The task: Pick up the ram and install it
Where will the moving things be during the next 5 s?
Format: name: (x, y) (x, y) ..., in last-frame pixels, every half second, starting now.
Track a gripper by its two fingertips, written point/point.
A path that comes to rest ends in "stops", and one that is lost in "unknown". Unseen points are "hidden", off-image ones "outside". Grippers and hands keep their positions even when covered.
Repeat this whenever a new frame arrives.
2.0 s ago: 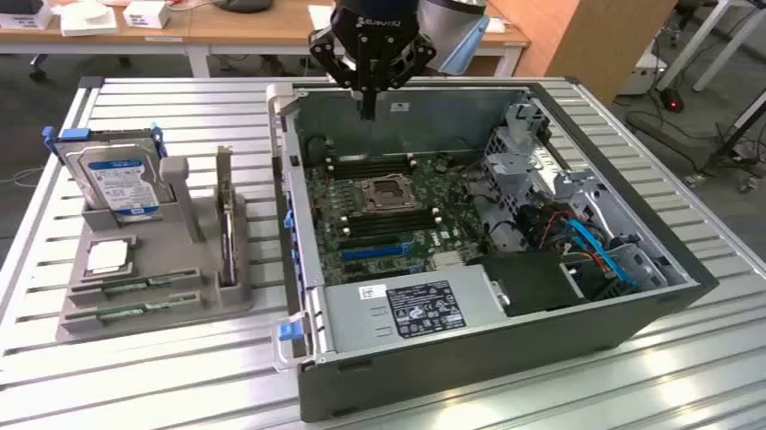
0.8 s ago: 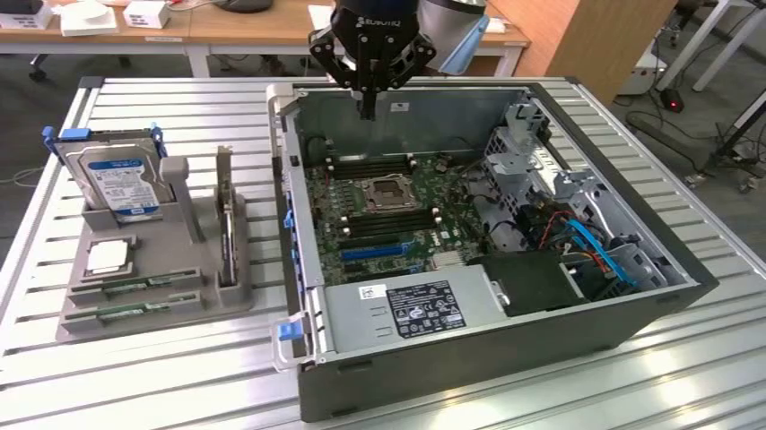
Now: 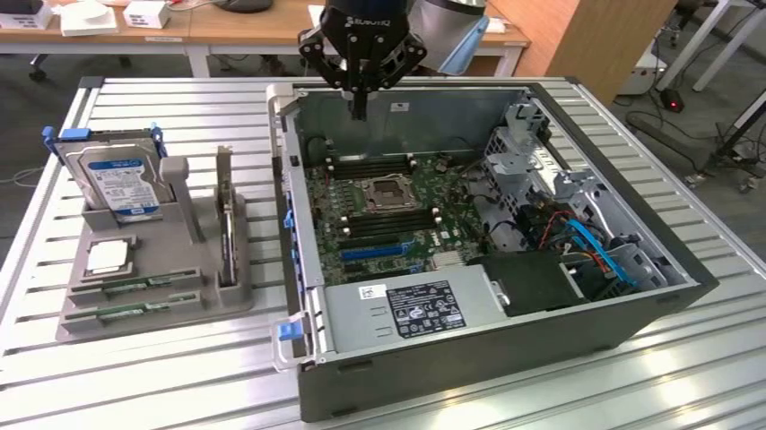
gripper: (356, 115)/(356, 115) (345, 116)/(345, 116) (332, 116)/(332, 116) (310, 117)/(310, 117) (291, 118)/(291, 118) (276, 119)/(276, 119) (261, 119)/(261, 119) (245, 120)/(245, 120) (229, 121)/(229, 121) (213, 121)/(213, 121) (196, 122)/(196, 122)

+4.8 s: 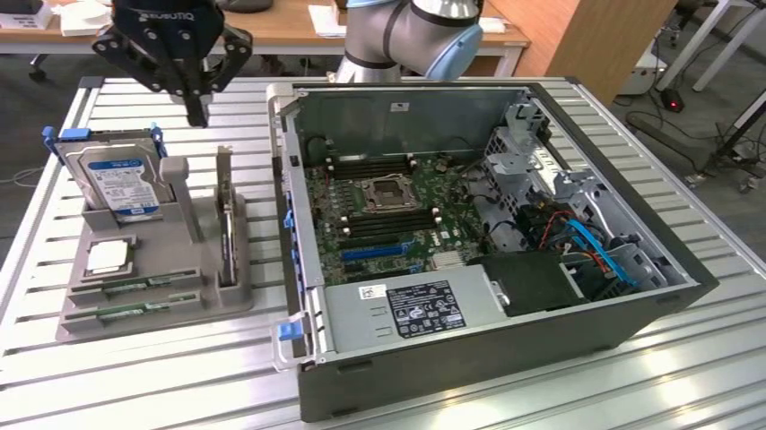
gripper: (203, 122)/(203, 122) (187, 122)/(187, 122) (173, 123)/(173, 123) (161, 123)/(161, 123) (149, 124)/(149, 124) (138, 124)/(138, 124) (131, 125)/(131, 125) (130, 125)/(130, 125) (124, 125)/(124, 125) stops

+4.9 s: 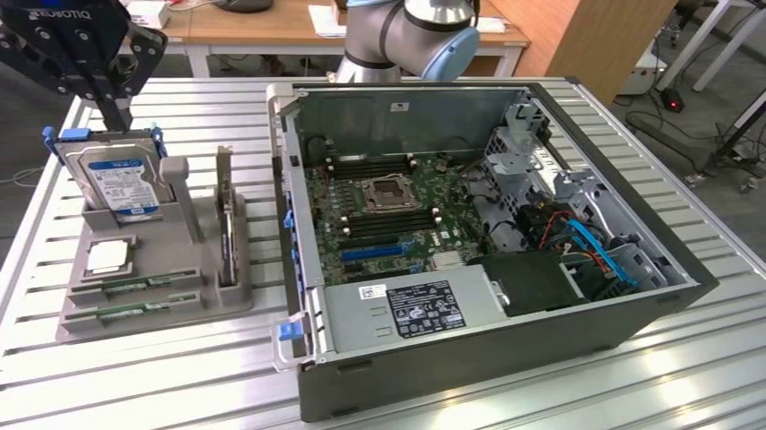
gripper: (122, 127)/(122, 127) (118, 132)/(118, 132) (113, 136)/(113, 136) (109, 140)/(109, 140) (107, 142)/(107, 142) (107, 142)/(107, 142) (108, 144)/(108, 144) (110, 148)/(110, 148) (112, 153)/(112, 153) (114, 158)/(114, 158) (116, 161)/(116, 161)

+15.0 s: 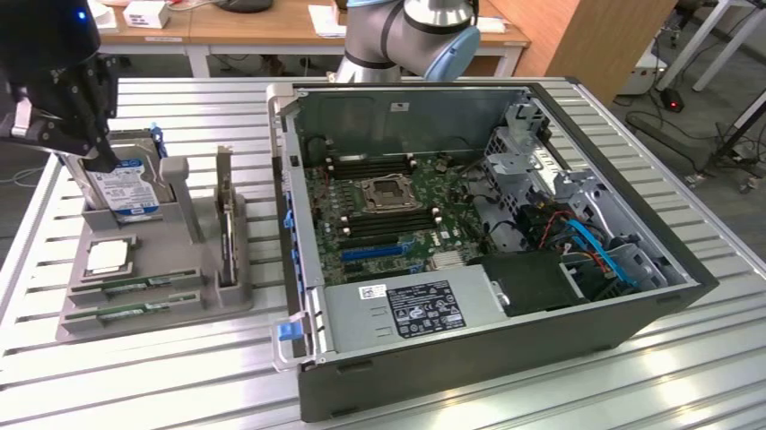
gripper: (103, 169)/(103, 169) (103, 169)/(103, 169) (102, 170)/(102, 170) (102, 171)/(102, 171) (102, 171)/(102, 171) (102, 171)/(102, 171) (103, 169)/(101, 173) (104, 164)/(100, 178) (104, 166)/(99, 180) (102, 170)/(98, 184) (101, 175)/(97, 189)

